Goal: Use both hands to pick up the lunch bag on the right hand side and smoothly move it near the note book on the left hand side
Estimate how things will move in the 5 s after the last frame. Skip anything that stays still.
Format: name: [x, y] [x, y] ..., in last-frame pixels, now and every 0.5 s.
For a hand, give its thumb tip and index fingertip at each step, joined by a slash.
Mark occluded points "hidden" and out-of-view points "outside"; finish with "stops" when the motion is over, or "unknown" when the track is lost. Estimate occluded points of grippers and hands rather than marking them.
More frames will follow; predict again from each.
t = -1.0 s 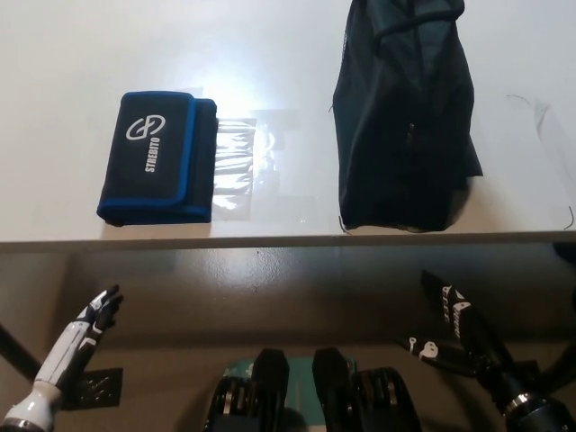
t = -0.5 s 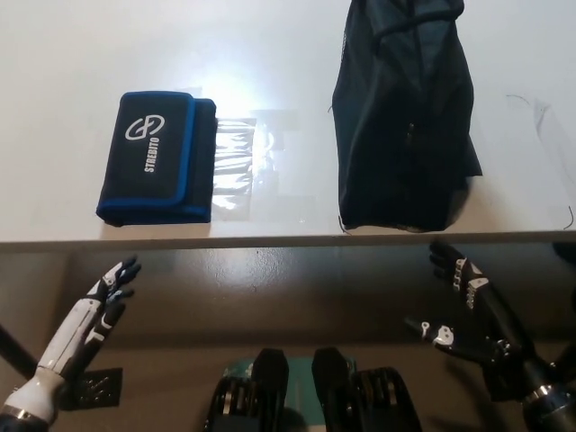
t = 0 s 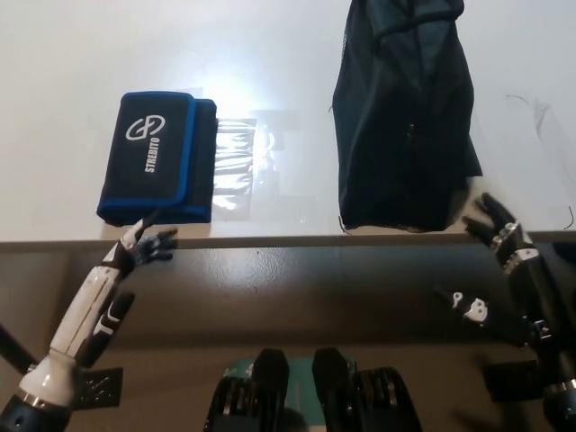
black lunch bag: [405, 112] [405, 112] [405, 112] [405, 112] [405, 112] [407, 111] [412, 110] [407, 108] [380, 104] [345, 101] [307, 99]
left robot hand: [130, 295]/[158, 212] [161, 212]/[199, 131] [220, 112]/[260, 73] [260, 75]/[308, 52] [276, 42]/[322, 32] [283, 9]/[326, 15] [309, 5]/[353, 23] [320, 15]/[360, 37] [304, 24]/[338, 41] [274, 23]/[308, 34] [236, 21]/[269, 24]
right robot hand: [436, 289]/[485, 194] [476, 251]/[540, 159] [510, 187]/[565, 109] [526, 148]/[572, 80] [530, 116]/[561, 58] [516, 91]/[537, 41] [501, 79]/[520, 30] [464, 74]/[484, 29] [414, 68]/[435, 28] [373, 63]/[391, 23] [332, 60]/[347, 20]

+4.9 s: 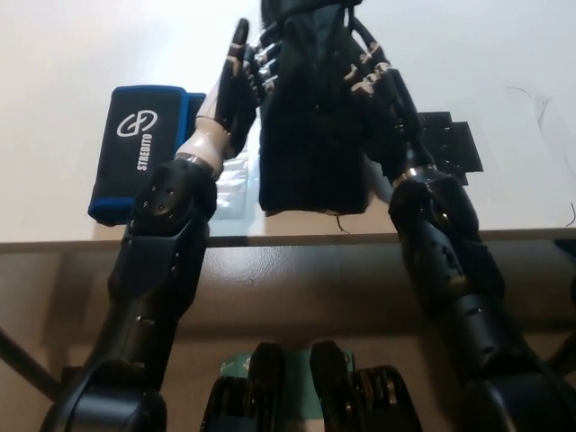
black lunch bag: [313, 98] [265, 103] [248, 107] [252, 108] [263, 108] stops
left robot hand: [244, 20]/[277, 24] [183, 29]/[219, 23] [154, 36]/[194, 23] [151, 52]/[186, 39] [135, 96]/[151, 82] [95, 132]/[122, 108] [69, 198]/[101, 169] [69, 263]/[94, 228] [75, 305]/[92, 266] [79, 311]/[97, 274] [84, 309]/[103, 272]
right robot hand: [339, 59]/[354, 19] [287, 61]/[301, 26] [263, 68]/[274, 27] [272, 80]/[293, 35] [339, 111]/[382, 52] [389, 141]/[446, 57] [419, 209]/[482, 125] [415, 267]/[469, 188] [409, 302]/[454, 226] [410, 304]/[451, 231] [406, 303]/[447, 231]

